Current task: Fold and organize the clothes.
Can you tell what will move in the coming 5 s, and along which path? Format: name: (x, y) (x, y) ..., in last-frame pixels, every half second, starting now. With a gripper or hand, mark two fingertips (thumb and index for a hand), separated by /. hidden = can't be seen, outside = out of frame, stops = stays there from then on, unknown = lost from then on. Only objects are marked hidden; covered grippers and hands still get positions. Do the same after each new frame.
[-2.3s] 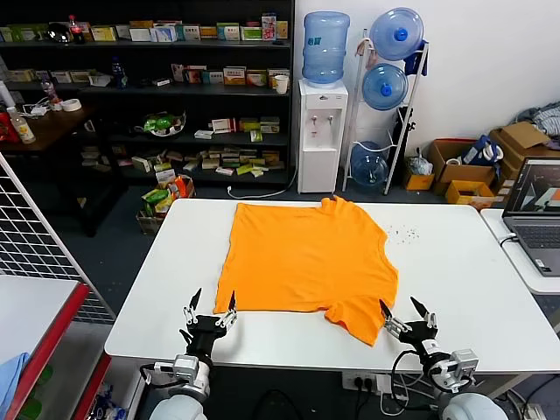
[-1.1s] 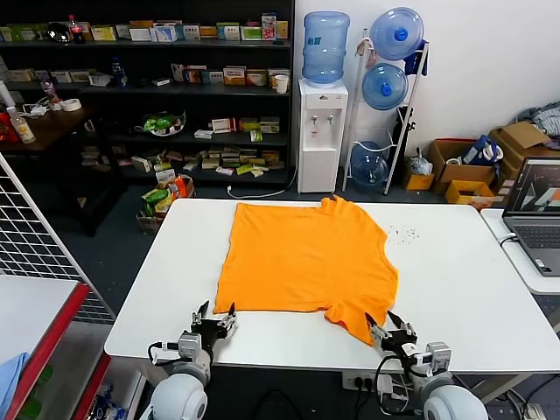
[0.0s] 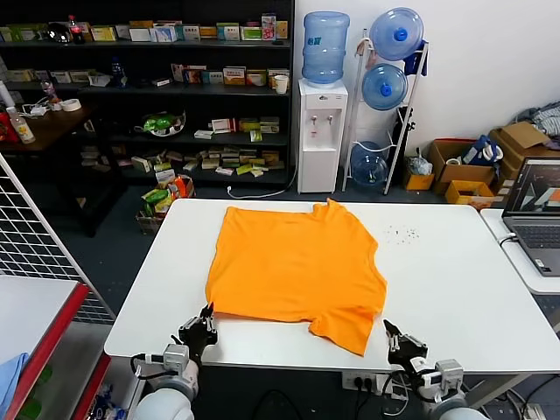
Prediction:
orange T-shirt: (299, 270) (298, 273) (298, 275) (298, 278) (299, 281) (303, 286) (300, 271) stops
left gripper: (210, 304)/(213, 303) (211, 310)/(214, 308) (212, 316)/(216, 314) (213, 318)/(217, 316) (213, 319)/(217, 318) (213, 318)/(216, 317) (216, 294)/(221, 292) (215, 290)/(221, 290) (212, 285)/(222, 287) (203, 284)/(228, 288) (204, 294)/(225, 296)
right gripper: (383, 319)/(386, 320) (373, 323)/(386, 323) (362, 327)/(386, 326) (365, 332)/(381, 332) (372, 338)/(375, 339) (384, 335)/(388, 337) (385, 301)/(388, 303) (378, 279)/(382, 279) (372, 266)/(381, 264) (373, 287)/(398, 281) (378, 298)/(399, 293)

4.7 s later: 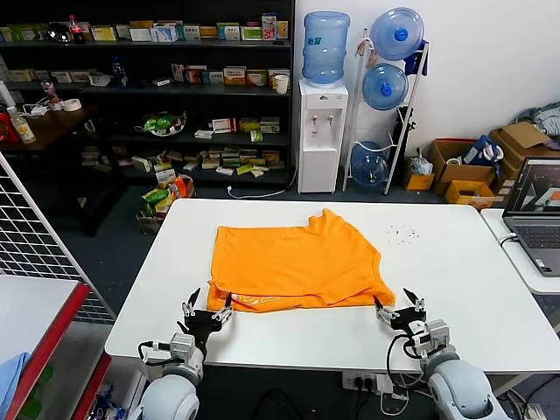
orange T-shirt: (299, 267) (300, 268) (300, 269) (303, 277) (303, 295) stops
left gripper: (200, 288)/(230, 292) (205, 297)/(222, 299) (211, 306)/(215, 305) (206, 313)/(209, 312) (204, 333)/(209, 331) (196, 320)/(219, 326) (203, 281)/(230, 287) (212, 254)/(235, 259) (219, 253)/(231, 257) (220, 251)/(226, 254) (216, 249)/(220, 250)
right gripper: (374, 296)/(403, 288) (380, 299)/(397, 296) (387, 303)/(391, 304) (399, 311)/(403, 312) (404, 330)/(410, 329) (390, 320)/(418, 314) (377, 281)/(404, 277) (362, 252)/(387, 249) (347, 245)/(365, 243) (342, 240)/(353, 239) (346, 236)/(351, 236)

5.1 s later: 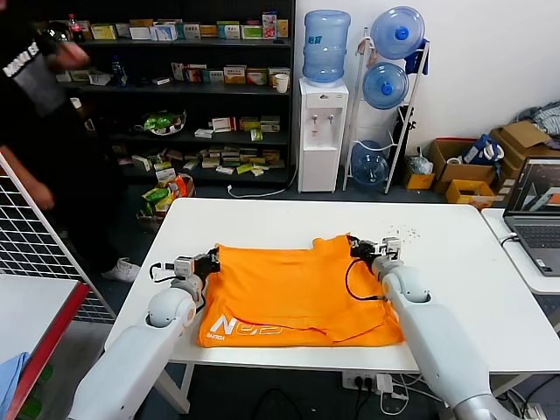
orange T-shirt: (301, 296) (300, 303) (301, 314) (301, 318) (301, 318) (278, 313) (245, 305) (247, 302) (263, 303) (269, 303) (269, 303)
left gripper: (215, 249)/(219, 249) (210, 262)/(214, 263) (211, 282)/(216, 284) (213, 295)/(222, 296) (211, 304)/(226, 305) (192, 298)/(201, 300) (164, 286)/(168, 287) (189, 282)/(193, 282) (245, 283)/(252, 282) (281, 279)/(295, 279) (247, 278)/(276, 278)
right gripper: (347, 235)/(350, 235) (369, 259)/(372, 259) (382, 291)/(387, 291) (379, 307)/(394, 304) (369, 314)/(400, 307) (368, 308)/(402, 302) (370, 301)/(403, 294) (378, 297)/(412, 291) (384, 297)/(419, 292) (384, 296)/(419, 292) (378, 294)/(412, 288)
hand on the left: (53, 202)/(48, 208) (122, 142)/(122, 153) (211, 102)/(211, 114) (322, 103)/(319, 114) (432, 107)/(427, 119) outside outside outside outside outside outside

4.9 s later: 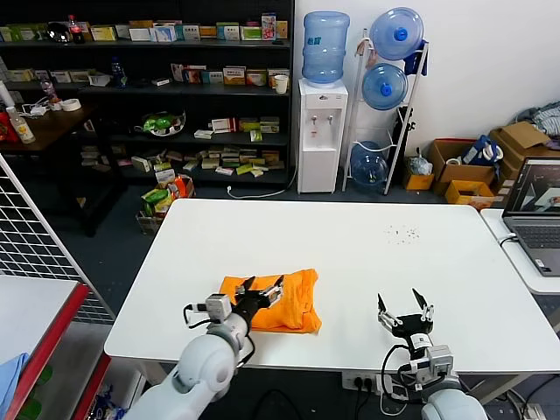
orange T-shirt: (269, 303) (269, 303) (269, 303) (251, 301) (234, 299) (174, 289) (107, 269) (97, 263) (140, 275) (202, 288) (266, 292)
left gripper: (255, 276)/(283, 276) (218, 286)/(245, 290) (212, 295)/(237, 297) (201, 294)/(217, 296) (191, 293)/(198, 294) (135, 279)/(139, 280) (78, 247)/(81, 248) (90, 244)/(94, 246) (161, 266)/(165, 268) (240, 283)/(245, 284) (307, 279)/(313, 280)
right gripper: (378, 293)/(412, 288) (380, 296)/(413, 291) (385, 297)/(420, 291) (379, 294)/(413, 288) (373, 291)/(407, 286) (362, 286)/(395, 280) (352, 282)/(384, 275) (351, 285)/(384, 278) (358, 288)/(392, 281) (373, 292)/(408, 286) (388, 298)/(424, 292)

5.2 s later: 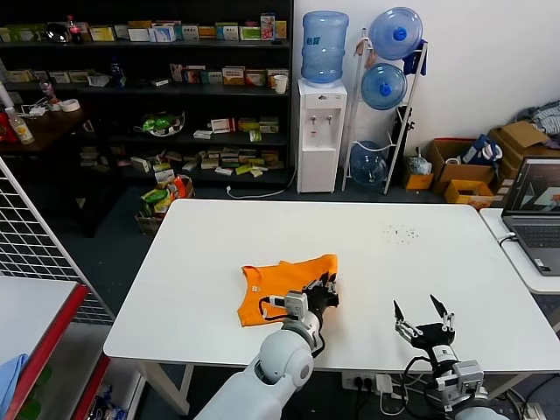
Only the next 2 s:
left gripper: (329, 272)/(336, 273) (299, 260)/(324, 265) (259, 260)/(286, 266) (219, 261)/(249, 267) (178, 262)/(212, 268)
right gripper: (394, 300)/(430, 294) (388, 297)/(423, 291) (389, 294)/(424, 288) (391, 290)/(426, 286) (393, 286)/(428, 283)

